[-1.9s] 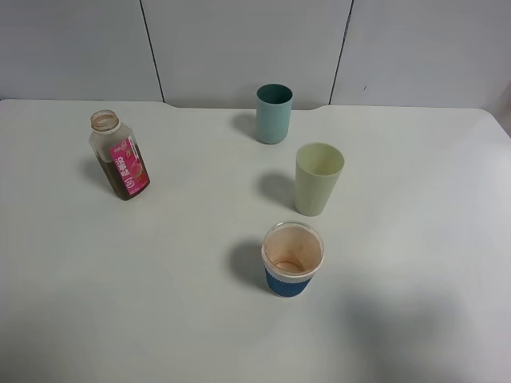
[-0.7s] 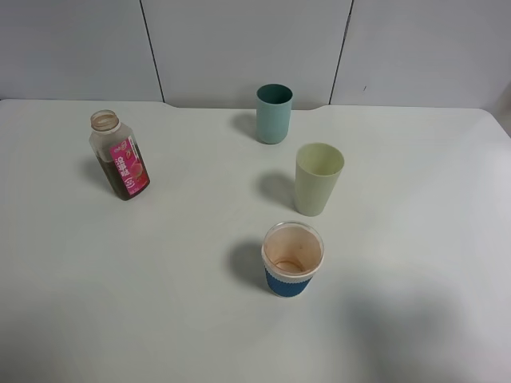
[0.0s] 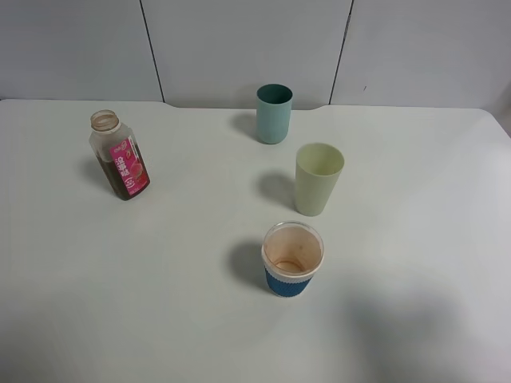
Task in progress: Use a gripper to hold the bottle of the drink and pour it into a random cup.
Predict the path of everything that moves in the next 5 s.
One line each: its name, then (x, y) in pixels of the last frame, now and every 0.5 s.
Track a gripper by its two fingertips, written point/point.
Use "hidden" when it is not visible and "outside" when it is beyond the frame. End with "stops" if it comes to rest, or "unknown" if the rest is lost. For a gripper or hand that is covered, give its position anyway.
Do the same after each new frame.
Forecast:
black robot gripper: outside outside outside outside outside (54, 219)/(18, 191) (77, 206)/(41, 180) (113, 196)/(78, 170) (145, 190)/(108, 160) (154, 181)/(116, 150) (156, 171)/(124, 145)

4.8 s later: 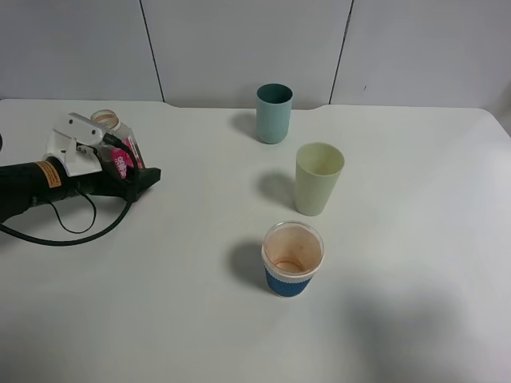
plastic drink bottle with pink label: (120, 156) (125, 153) (111, 140) (96, 126) (82, 113) (119, 93) (166, 80) (213, 90) (241, 108) (254, 112) (262, 121)
black robot gripper: (160, 174)/(122, 144) (147, 166)/(126, 148) (139, 156)/(114, 137) (131, 147)/(102, 127) (122, 138)/(89, 117) (163, 129)/(131, 103) (209, 129)/(179, 93) (253, 144)/(227, 102) (276, 164)/(256, 120) (285, 167)/(268, 122) (283, 175)/(269, 127)

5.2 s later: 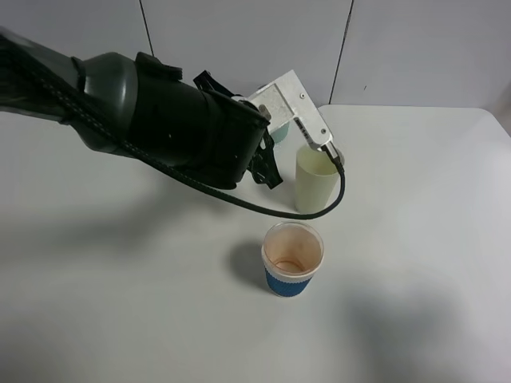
plastic drink bottle with pink label: (263, 128) (265, 137) (265, 141) (267, 136) (268, 131) (270, 126) (271, 121) (273, 114) (273, 106) (269, 102) (266, 99)
clear cup with blue sleeve: (291, 259) (291, 259) (291, 259) (291, 259) (291, 259) (291, 259) (291, 259) (292, 259) (298, 257) (304, 259) (306, 260)
black robot gripper: (279, 183)/(267, 132) (276, 190)/(257, 127) (273, 193)/(253, 123) (269, 187)/(253, 113) (264, 180)/(252, 102) (260, 172)/(252, 91) (258, 164)/(256, 81) (256, 156)/(260, 72) (253, 148)/(261, 64) (248, 144)/(257, 60) (245, 141)/(254, 57)

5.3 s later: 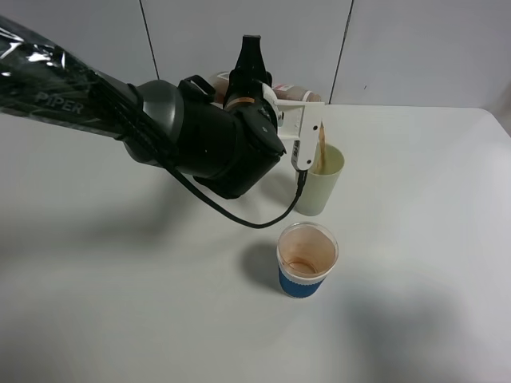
plastic drink bottle with pink label: (264, 98) (265, 95) (267, 94) (267, 91) (268, 89) (269, 88) (269, 86) (270, 84) (270, 82) (271, 77) (271, 75)
black robot gripper: (244, 140)/(253, 56) (244, 137)/(255, 53) (244, 135)/(257, 51) (244, 133)/(258, 49) (243, 130)/(259, 46) (243, 129)/(262, 45) (243, 127)/(263, 43) (242, 125)/(264, 41) (242, 122)/(265, 38) (242, 118)/(268, 34) (241, 115)/(268, 32)

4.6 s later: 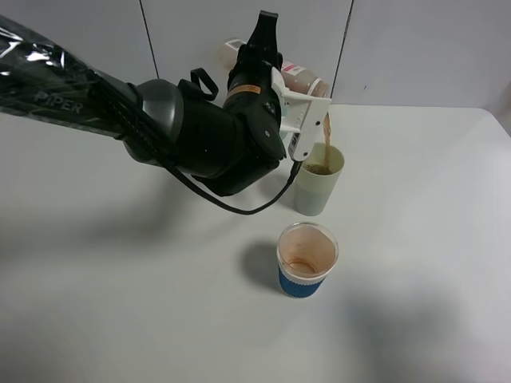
plastic drink bottle with pink label: (271, 76) (271, 74) (269, 72) (268, 68) (276, 76) (287, 83) (275, 80) (233, 75) (189, 89) (146, 109) (156, 120)
black robot gripper: (242, 117)/(268, 33) (241, 115)/(268, 31) (240, 113)/(268, 29) (238, 107)/(273, 25) (253, 117)/(274, 30) (272, 132)/(274, 46) (276, 129)/(274, 72) (246, 118)/(239, 81) (213, 126)/(196, 95) (173, 139)/(152, 114) (178, 149)/(160, 120)

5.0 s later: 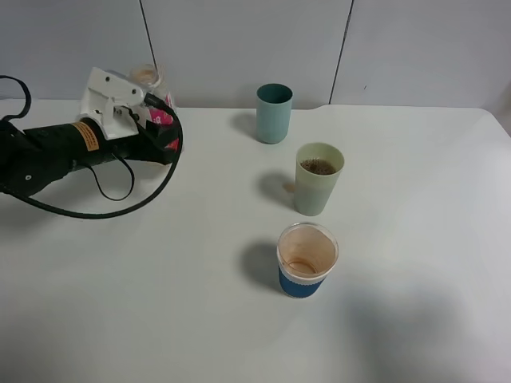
plastic drink bottle with pink label: (155, 118) (169, 143) (173, 148) (176, 151) (176, 153) (175, 155) stops
black robot gripper: (177, 148)/(160, 119) (188, 164)/(169, 138) (191, 166)/(172, 143) (193, 167)/(175, 146) (194, 169)/(175, 148) (197, 171)/(174, 148) (207, 176)/(168, 142) (205, 174)/(165, 141) (159, 138)/(103, 107) (93, 101)/(37, 76) (31, 81)/(0, 62)

